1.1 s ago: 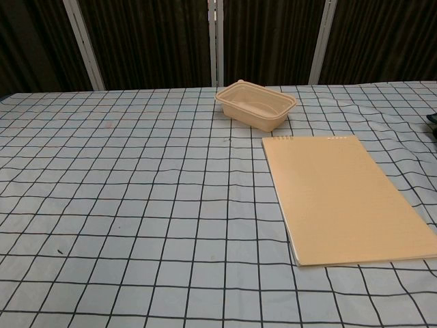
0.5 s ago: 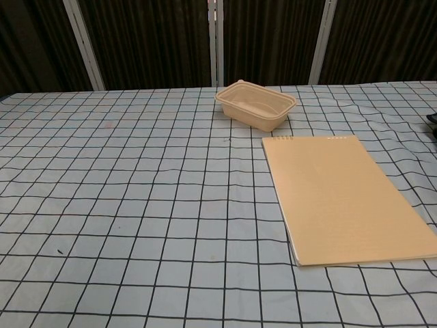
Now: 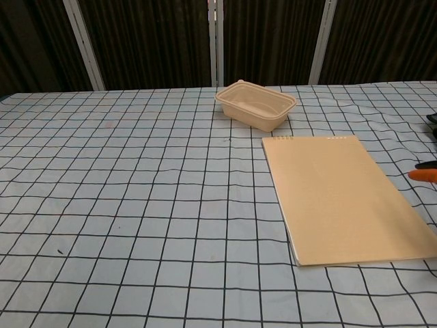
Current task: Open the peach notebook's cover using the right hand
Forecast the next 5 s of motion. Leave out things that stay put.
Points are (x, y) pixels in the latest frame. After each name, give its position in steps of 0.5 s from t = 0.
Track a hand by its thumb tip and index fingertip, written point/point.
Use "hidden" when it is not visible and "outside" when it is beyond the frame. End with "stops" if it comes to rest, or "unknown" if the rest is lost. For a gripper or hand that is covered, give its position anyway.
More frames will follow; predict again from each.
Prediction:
peach spiral notebook: (341, 200) (341, 200) (341, 200) (341, 199) (334, 194) (325, 188) (322, 190) (352, 227) (379, 254) (386, 223) (386, 197)
robot hand with orange fingertips: (436, 236)/(410, 175) (436, 244)/(405, 182) (436, 253)/(398, 190) (432, 256)/(391, 193) (419, 245)/(378, 189) (389, 220)/(351, 179) (363, 205)/(339, 191) (393, 197)/(374, 188) (436, 207)/(418, 195) (426, 113)/(423, 102) (430, 70)/(434, 63)

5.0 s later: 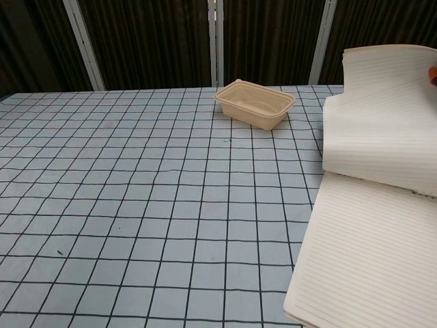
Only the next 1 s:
peach spiral notebook: (386, 197) (385, 210) (384, 210)
robot hand with orange fingertips: (430, 70)/(434, 63) (428, 91)/(419, 52) (435, 98)/(429, 50)

